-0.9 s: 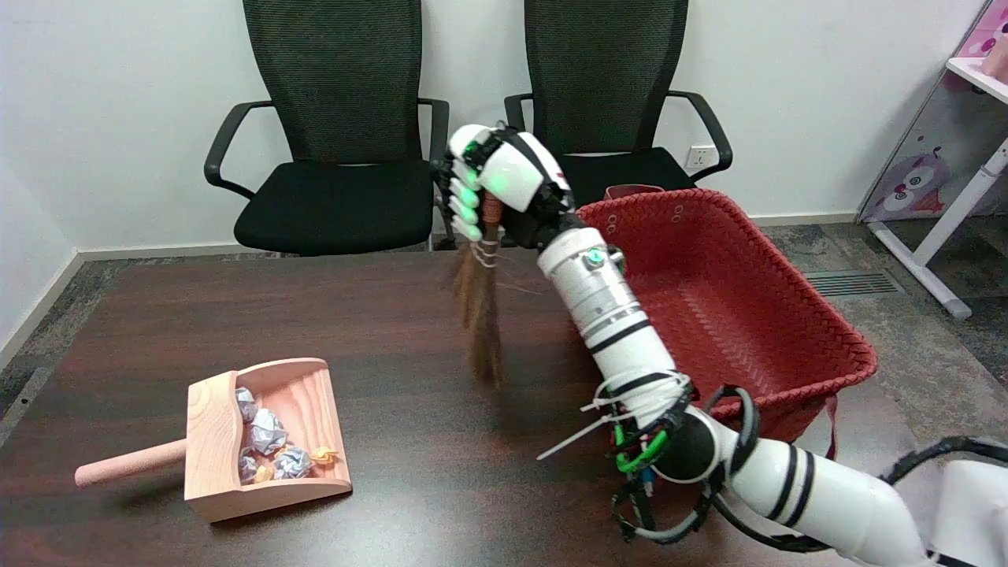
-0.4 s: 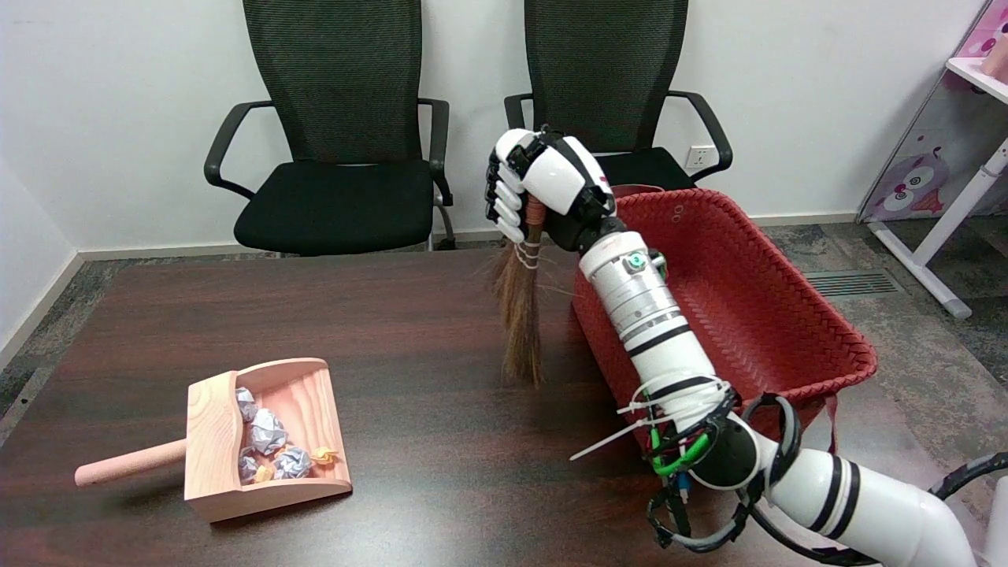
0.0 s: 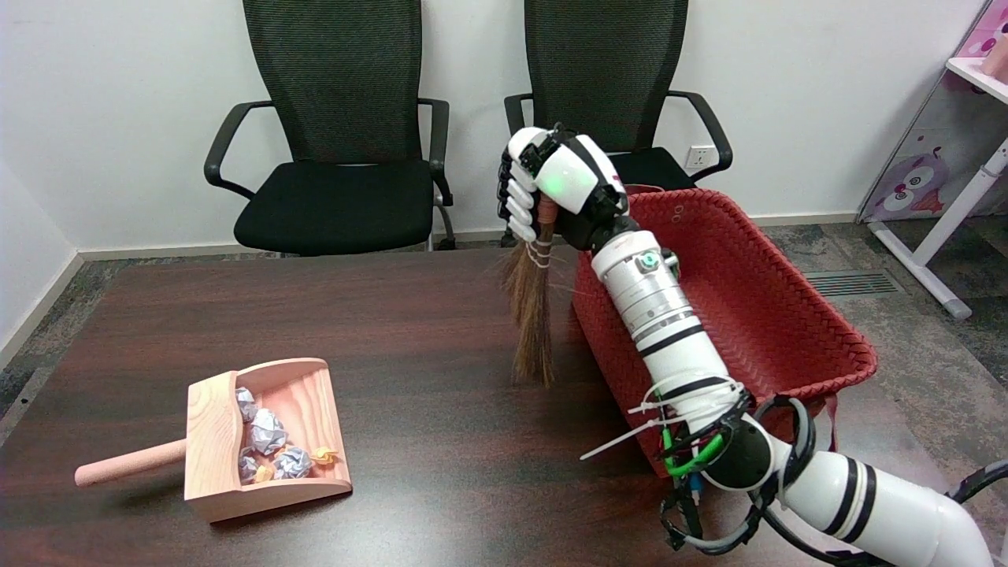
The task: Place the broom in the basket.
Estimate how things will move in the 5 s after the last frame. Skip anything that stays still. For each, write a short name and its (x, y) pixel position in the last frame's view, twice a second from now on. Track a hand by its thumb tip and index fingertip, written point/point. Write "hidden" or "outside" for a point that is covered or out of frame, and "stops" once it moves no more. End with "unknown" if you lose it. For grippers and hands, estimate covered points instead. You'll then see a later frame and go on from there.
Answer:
small straw broom: (535, 285) (547, 211) (607, 193) (667, 175) (695, 211) (680, 266) (655, 305) (640, 328) stops
white five-fingered robot hand: (513, 162)/(524, 184) (540, 66)/(558, 91) (602, 40)/(620, 69) (663, 13)/(682, 47) (687, 82)/(698, 109) (667, 169)/(680, 192) (624, 231)/(639, 242) (590, 257)/(598, 250) (575, 239)/(565, 206) (599, 203)/(576, 144) (680, 139)/(654, 57)

